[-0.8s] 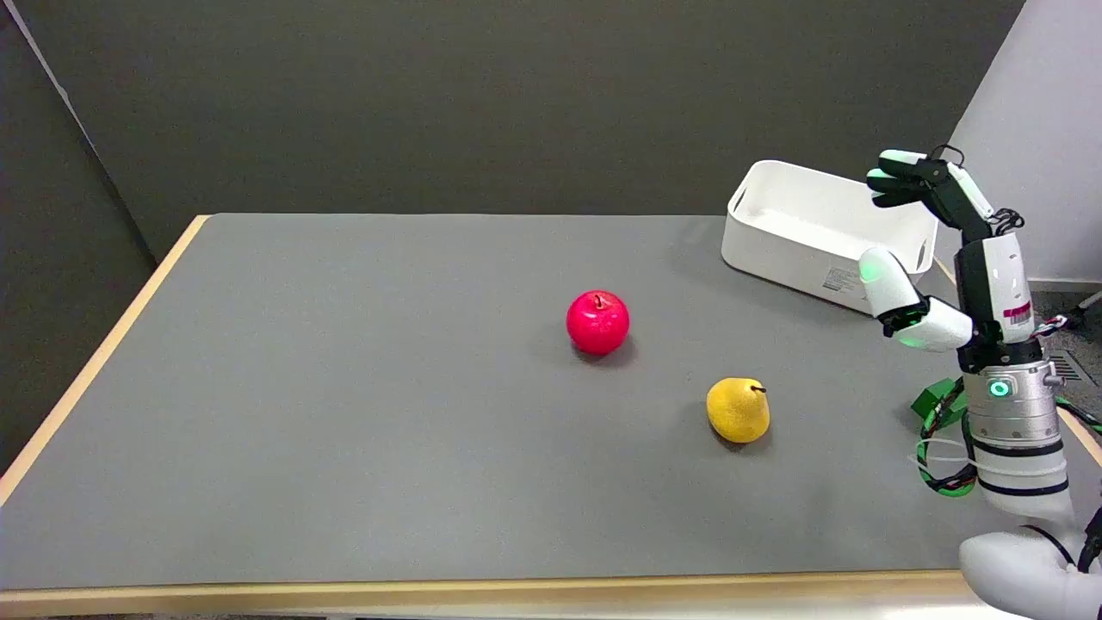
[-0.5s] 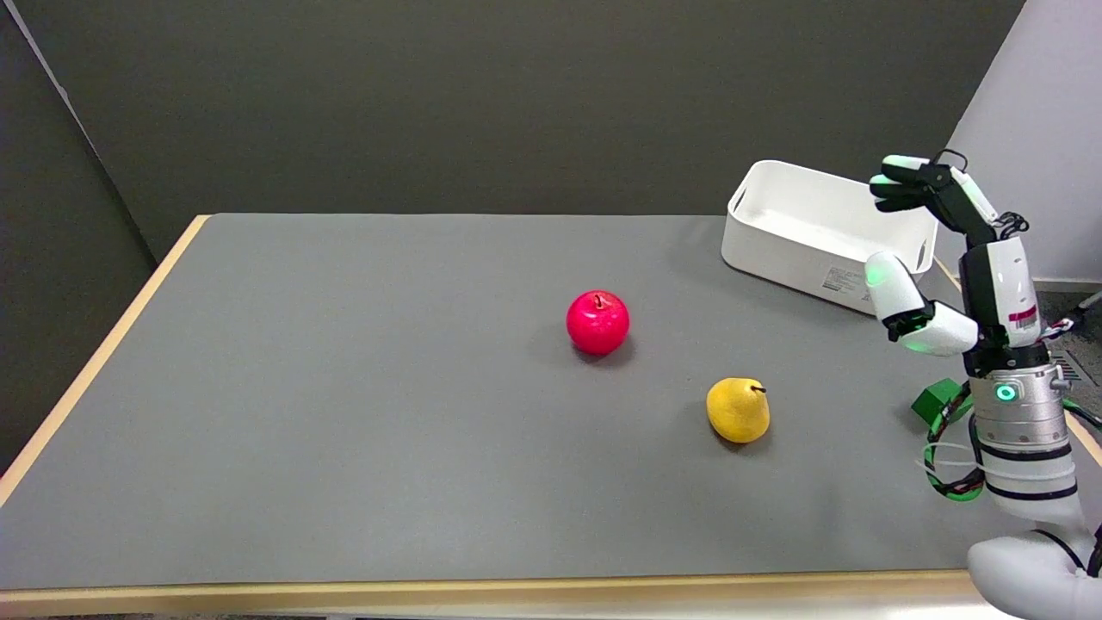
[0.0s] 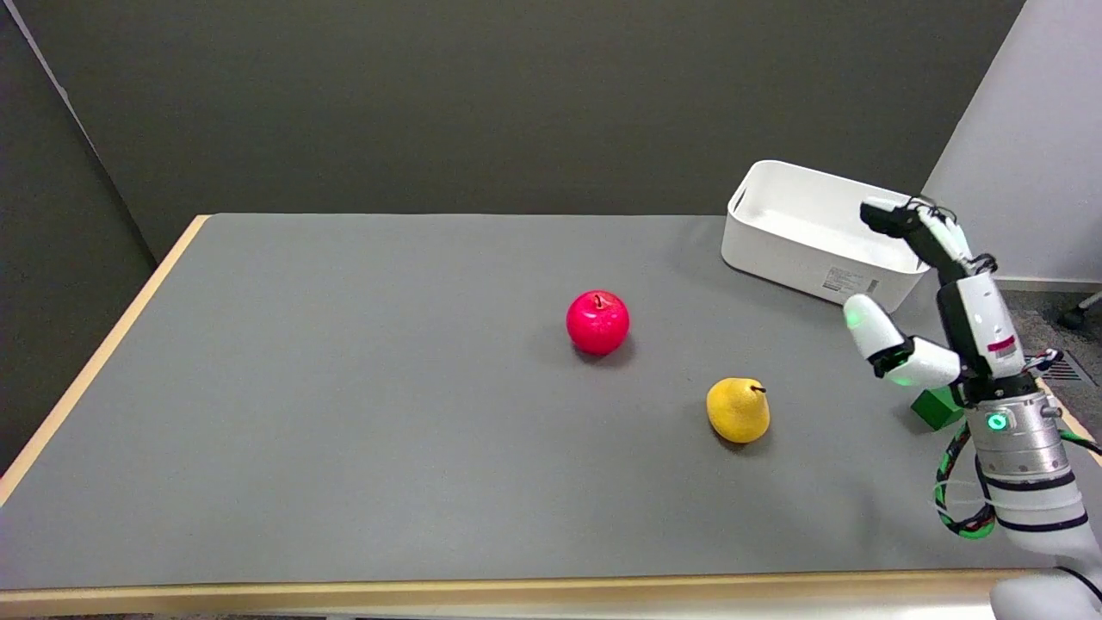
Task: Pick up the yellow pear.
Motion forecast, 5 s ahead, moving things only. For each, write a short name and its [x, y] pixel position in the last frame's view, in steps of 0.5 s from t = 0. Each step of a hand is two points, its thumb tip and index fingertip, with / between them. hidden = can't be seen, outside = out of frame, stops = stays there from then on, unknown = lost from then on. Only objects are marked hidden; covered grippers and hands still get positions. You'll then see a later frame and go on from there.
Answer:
five-fingered robot hand: [852, 300]/[861, 208] [804, 355]/[818, 265] [783, 373]/[797, 287] [763, 389]/[777, 307] [751, 396]/[762, 315] [747, 404]/[755, 322] [742, 412]/[749, 330] [733, 420]/[738, 341] [719, 428]/[718, 359] [707, 432]/[706, 370] [695, 432]/[705, 369]

